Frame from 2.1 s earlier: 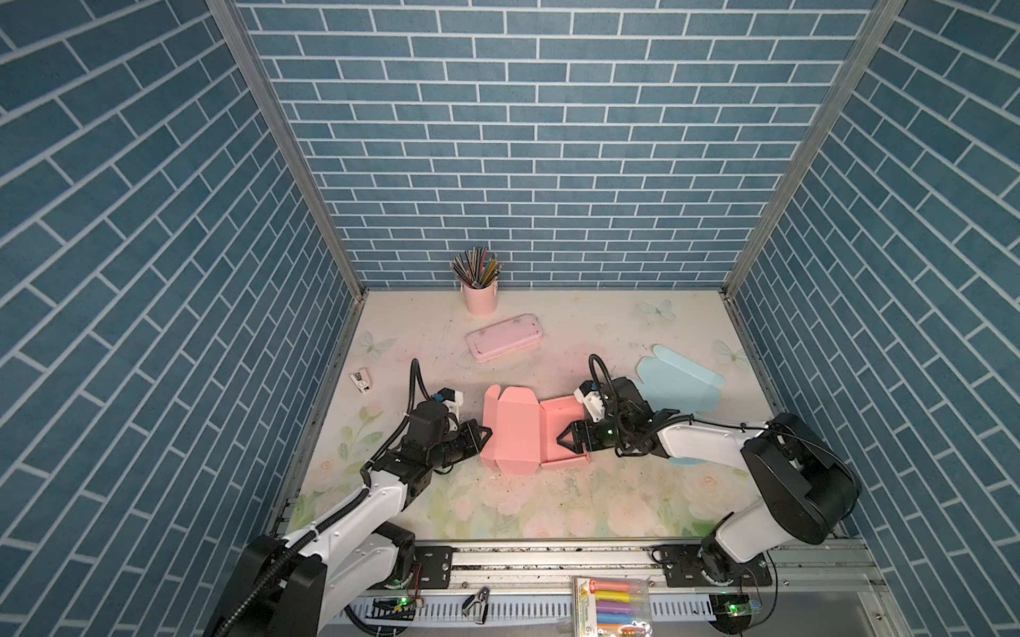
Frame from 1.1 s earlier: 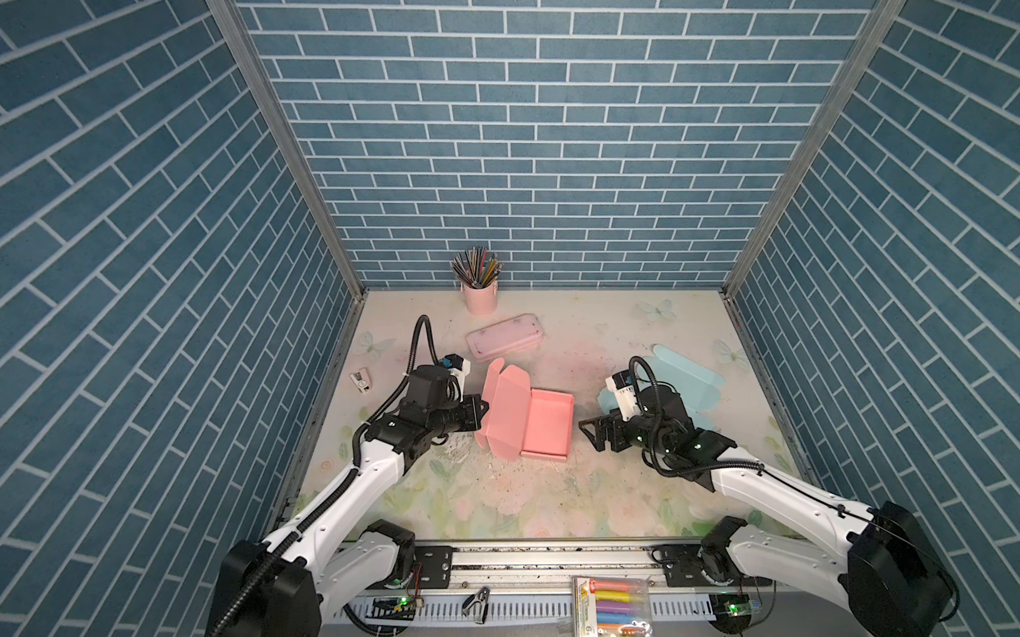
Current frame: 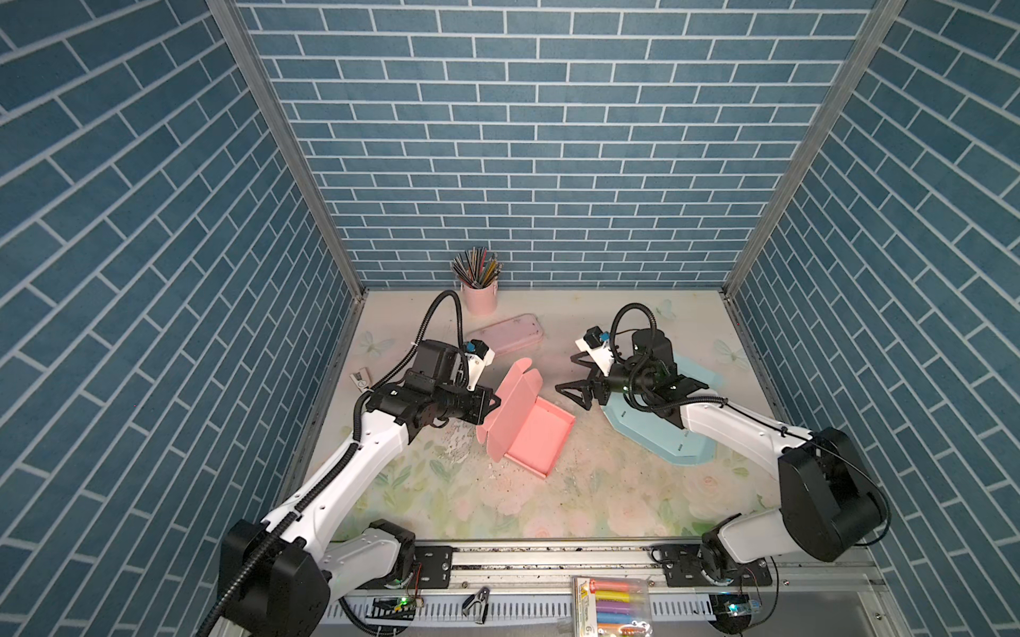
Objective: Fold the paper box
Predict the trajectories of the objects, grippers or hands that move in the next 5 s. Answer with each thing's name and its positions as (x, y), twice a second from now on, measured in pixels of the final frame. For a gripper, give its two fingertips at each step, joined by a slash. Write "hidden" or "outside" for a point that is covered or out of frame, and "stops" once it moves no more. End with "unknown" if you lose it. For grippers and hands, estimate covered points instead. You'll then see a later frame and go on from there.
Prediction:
pink paper box: (524, 420) (529, 433) (529, 433) (528, 434) (529, 434) (534, 430) (543, 424) (543, 417) stops
robot's left gripper: (499, 402)/(500, 402) (504, 411)/(505, 412) (504, 410)/(505, 411) (503, 408)/(503, 408) (496, 403)/(508, 408) (491, 396)/(514, 405) (487, 405)/(511, 412) (500, 413)/(516, 416) (503, 412)/(509, 413) stops
robot's right gripper: (557, 386)/(572, 359) (547, 388)/(553, 364) (536, 398)/(538, 383) (536, 398)/(536, 394) (543, 394)/(543, 394) (563, 397)/(563, 397) (570, 392)/(571, 392) stops

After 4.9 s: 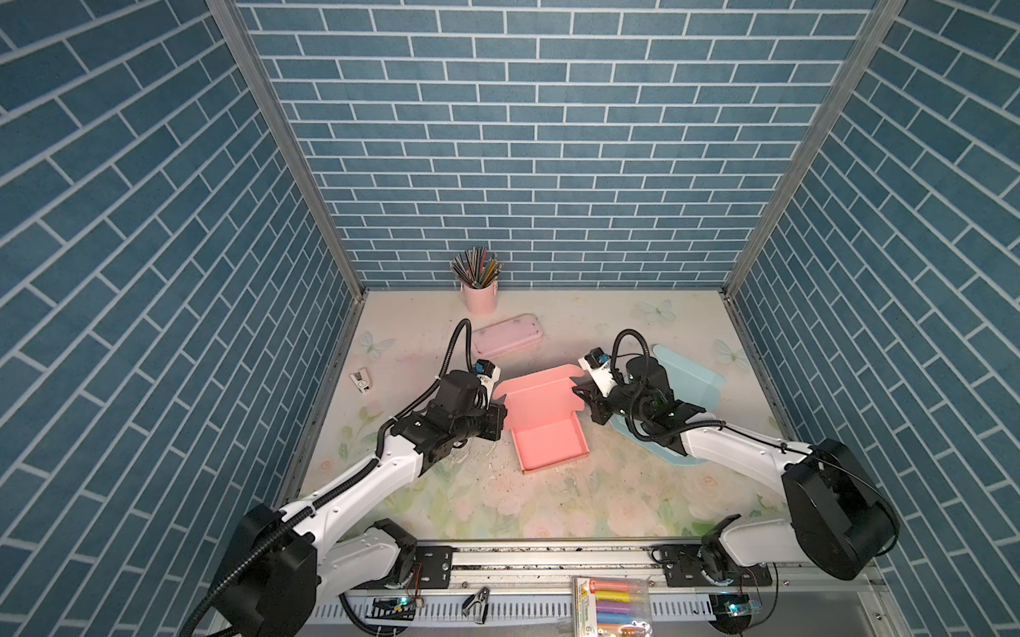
pink paper box: (543, 417) (535, 395) (534, 398) (535, 403) (537, 408) (539, 415) (541, 419) stops
robot's left gripper: (505, 412)/(506, 412) (504, 385)/(504, 385) (503, 388)/(504, 388) (503, 398)/(504, 398) (507, 407)/(507, 407) (508, 416)/(509, 416) (511, 420)/(511, 421) stops
robot's right gripper: (573, 389)/(574, 389) (566, 374)/(567, 373) (561, 381)/(564, 379) (559, 383)/(562, 381) (562, 393)/(565, 391) (564, 405)/(567, 403) (567, 412)/(570, 410) (569, 422)/(575, 418) (572, 426)/(581, 419) (576, 408)/(588, 397) (556, 401)/(568, 391)

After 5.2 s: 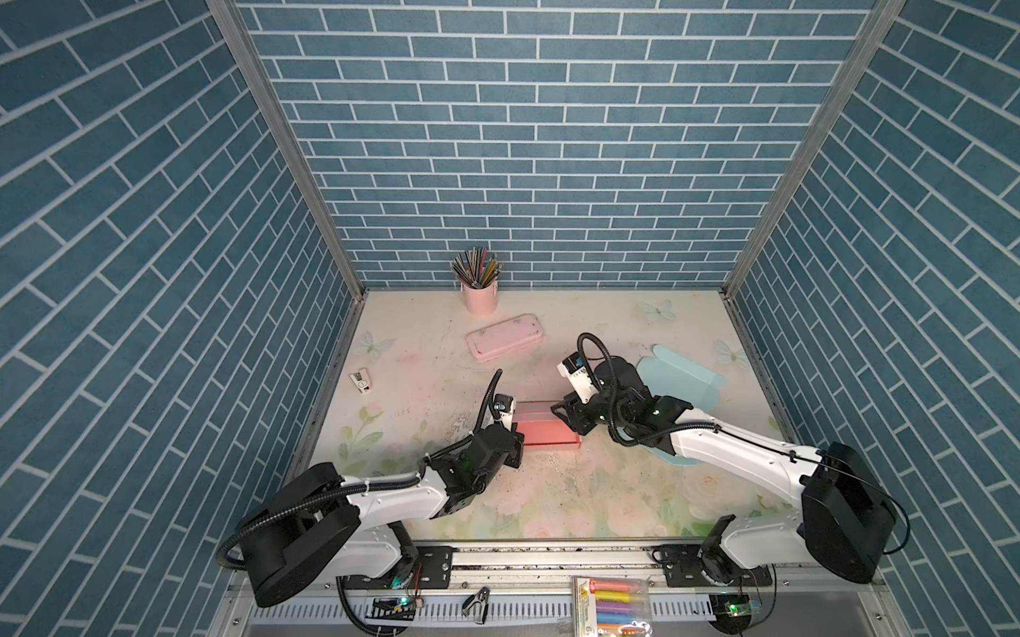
robot's left gripper: (516, 425)/(516, 425) (510, 435)/(516, 437) (496, 436)/(525, 445) (503, 455)/(535, 472) (510, 440)/(541, 461) (491, 414)/(523, 419) (496, 419)/(528, 421) (500, 423)/(528, 424) (501, 427)/(526, 428) stops
robot's right gripper: (552, 409)/(564, 400) (547, 417)/(559, 408) (547, 420)/(558, 411) (547, 422)/(559, 414) (547, 424)/(558, 416) (549, 428)/(560, 420) (549, 428)/(559, 419) (549, 429)/(559, 420) (551, 428)/(563, 420) (572, 437)/(585, 434) (569, 441)/(582, 438)

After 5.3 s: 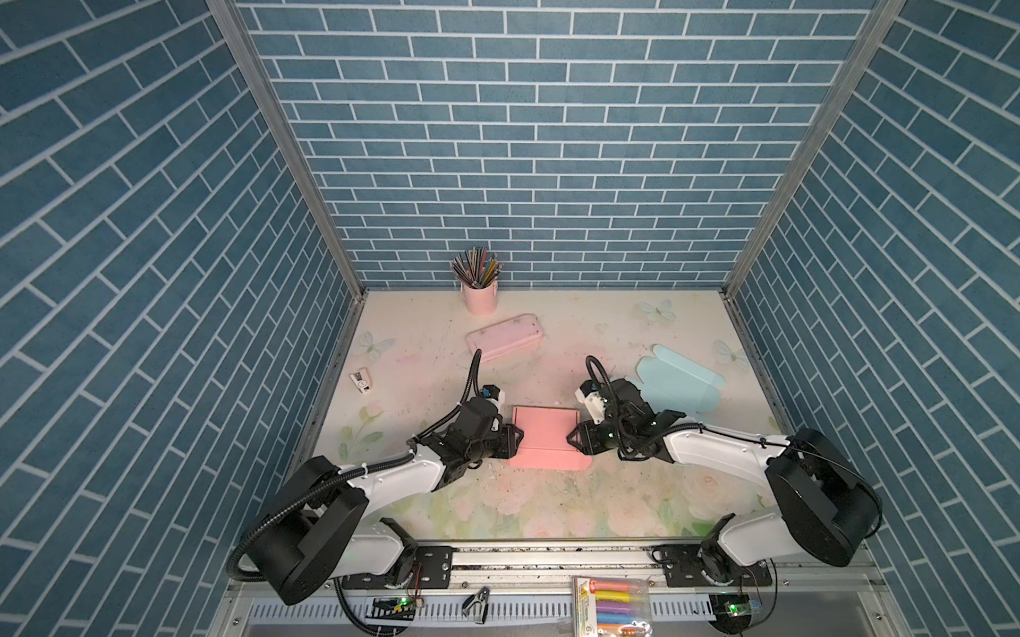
pink paper box: (547, 438) (539, 425) (534, 412) stops
robot's left gripper: (506, 434)/(522, 434) (507, 427)/(521, 427) (501, 407)/(515, 406) (495, 403)/(514, 402) (482, 406)/(506, 405) (489, 427)/(514, 426) stops
robot's right gripper: (568, 439)/(580, 436) (562, 428)/(573, 426) (553, 404)/(564, 402) (554, 403)/(570, 401) (563, 403)/(582, 399) (560, 421)/(580, 416) (555, 427)/(575, 422) stops

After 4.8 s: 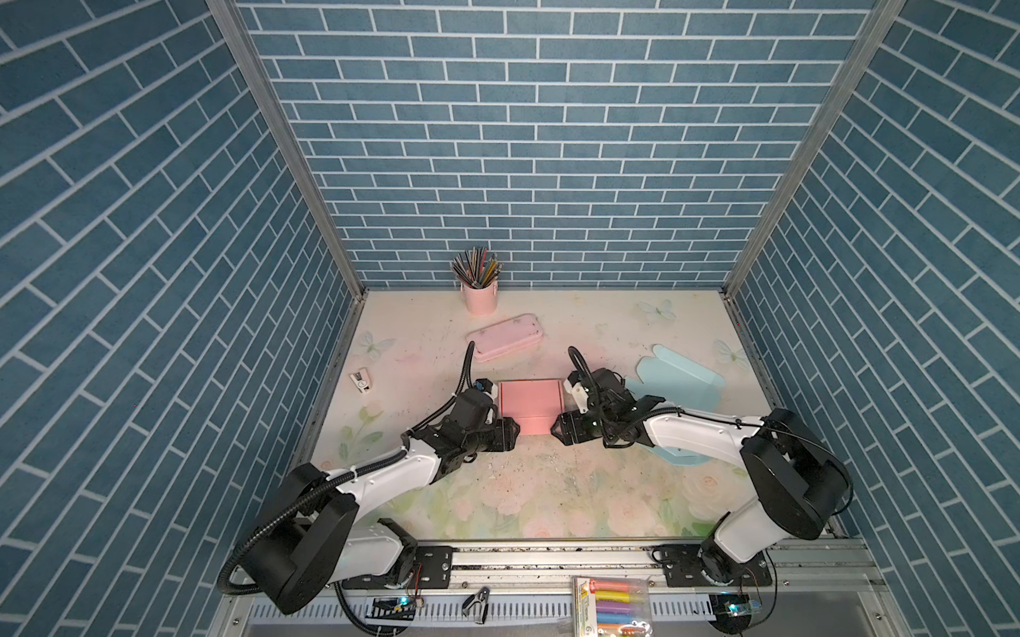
robot's left gripper: (495, 429)/(518, 428) (496, 427)/(519, 427) (499, 426)/(521, 426) (499, 425)/(522, 425) (498, 429)/(520, 428) (500, 428)/(522, 427) (500, 429)/(520, 428) (500, 428)/(518, 427) (489, 422)/(513, 421) (493, 392)/(517, 391) (498, 379)/(522, 379)

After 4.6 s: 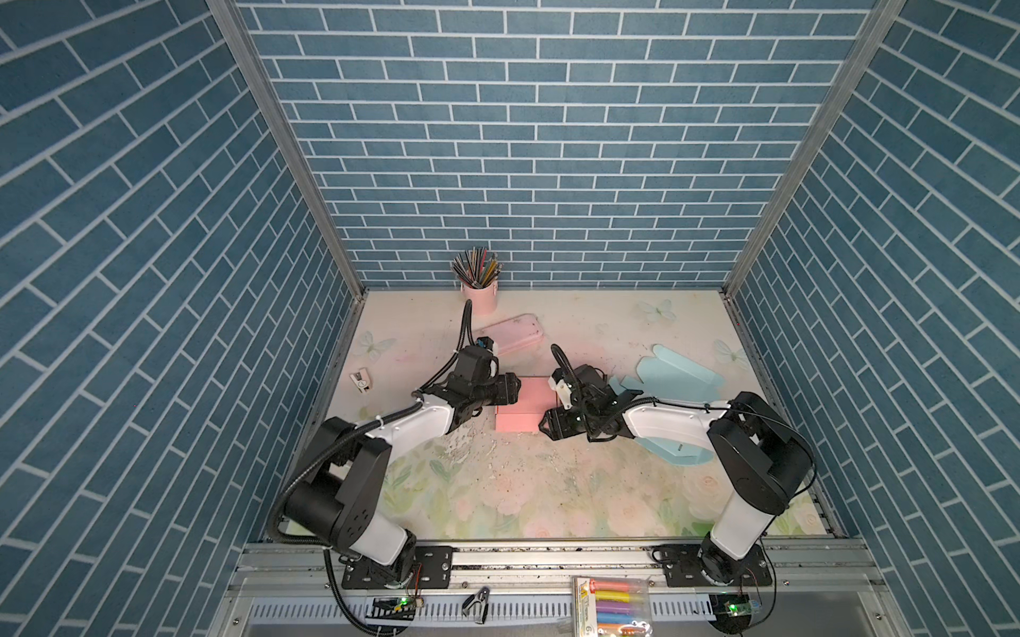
pink paper box: (526, 404) (526, 401) (529, 397) (527, 382) (528, 373) (532, 374) (533, 374) (533, 376) (528, 387) (528, 400) (528, 406)
robot's left gripper: (495, 384)/(519, 383) (499, 378)/(522, 378) (499, 377)/(522, 378) (496, 387)/(518, 387) (496, 391)/(518, 391) (499, 368)/(521, 366) (504, 377)/(525, 375) (507, 381)/(527, 378) (505, 395)/(525, 392) (505, 414)/(525, 412) (495, 415)/(519, 412)
robot's right gripper: (541, 426)/(561, 421) (540, 422)/(559, 417) (545, 416)/(564, 411) (552, 411)/(572, 407) (557, 409)/(577, 405) (560, 397)/(574, 394) (555, 392)/(565, 390) (552, 394)/(562, 392) (546, 405)/(555, 403) (547, 424)/(557, 421) (555, 426)/(560, 424)

